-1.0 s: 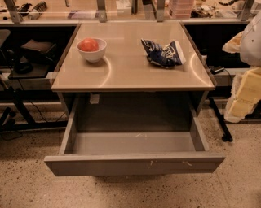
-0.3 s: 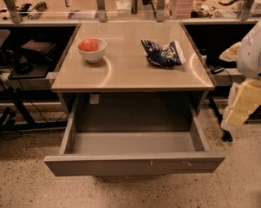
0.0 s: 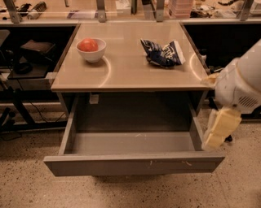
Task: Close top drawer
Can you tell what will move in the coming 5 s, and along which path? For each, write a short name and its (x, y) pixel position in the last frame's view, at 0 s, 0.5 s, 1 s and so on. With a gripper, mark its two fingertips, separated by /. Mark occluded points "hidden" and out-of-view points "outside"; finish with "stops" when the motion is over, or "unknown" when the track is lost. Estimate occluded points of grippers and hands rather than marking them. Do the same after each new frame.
gray top drawer: (134, 137) (134, 137) (134, 137) (134, 137) (134, 137) (134, 135) (134, 132) (134, 127) (133, 120) (133, 107) (133, 107)
robot gripper: (201, 82)/(207, 148) (181, 119)/(186, 180) (180, 143)/(184, 206) (180, 154)/(191, 206) (164, 167)/(176, 206) (172, 165)/(177, 206) (180, 162)/(178, 206) (186, 157)/(179, 202) (192, 147)/(179, 187) (182, 136)/(167, 172) (178, 130)/(163, 166)

